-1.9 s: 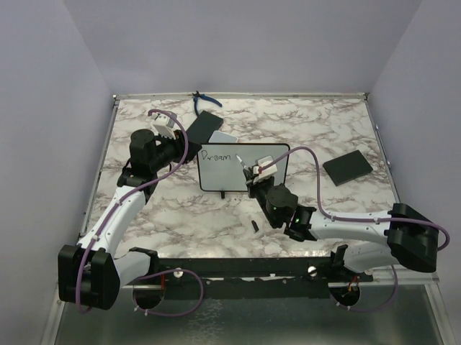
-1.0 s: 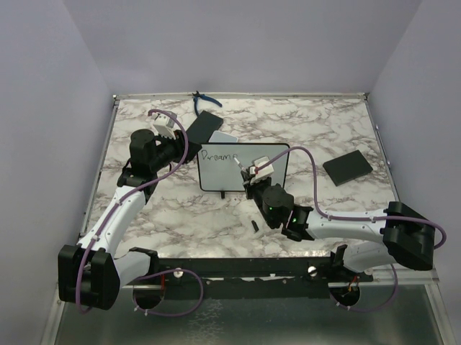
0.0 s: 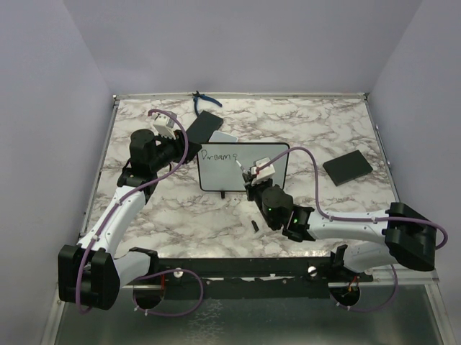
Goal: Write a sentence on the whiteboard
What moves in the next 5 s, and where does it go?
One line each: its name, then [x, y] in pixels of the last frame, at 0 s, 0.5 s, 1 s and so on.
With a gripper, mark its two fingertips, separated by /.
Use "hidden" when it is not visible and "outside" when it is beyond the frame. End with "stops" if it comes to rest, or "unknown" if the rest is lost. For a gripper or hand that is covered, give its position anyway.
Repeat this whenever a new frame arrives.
white marker pen: [245, 173] [243, 175] [244, 174] [255, 173] [258, 171] [258, 171] stops
robot's right gripper: [245, 172]/[247, 171] [243, 173]/[244, 173] [242, 173]/[244, 172] [254, 172]/[256, 171] [257, 170]/[259, 170] [259, 167]/[261, 166] [258, 169]/[260, 169] [258, 173]/[260, 173] stops

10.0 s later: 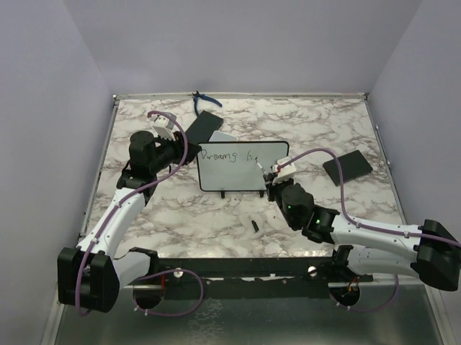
white marker pen: [266, 174] [268, 173] [267, 172] [268, 173] [269, 174] [271, 173] [272, 173] [274, 170] [273, 167] [272, 169] [272, 173]
robot's right gripper: [267, 173]/[268, 173] [269, 171]/[270, 171] [268, 170]/[270, 170] [268, 170]/[270, 170] [269, 175]/[271, 174] [267, 177]/[269, 176] [272, 171]/[274, 170] [274, 168]/[275, 168] [273, 165]/[274, 165] [271, 165]/[273, 165] [271, 172]/[273, 171]

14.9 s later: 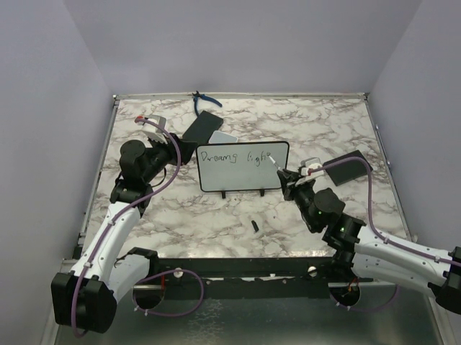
white marker pen: [282, 170] [273, 183] [256, 190] [235, 190] [238, 186] [238, 185] [238, 188] [239, 185] [237, 183] [236, 183] [239, 187]
robot's left gripper: [187, 140]/[196, 142] [182, 143]/[202, 148] [185, 148]/[205, 153] [191, 153]/[211, 159] stops
robot's right gripper: [280, 170]/[281, 169] [271, 181]/[273, 180] [254, 190]/[255, 189] [233, 189]/[234, 188] [236, 184]/[238, 183] [237, 183]/[239, 183] [238, 186]/[240, 186] [238, 185]/[240, 185] [237, 181]/[239, 181] [237, 181]/[239, 180] [238, 185]/[240, 185]

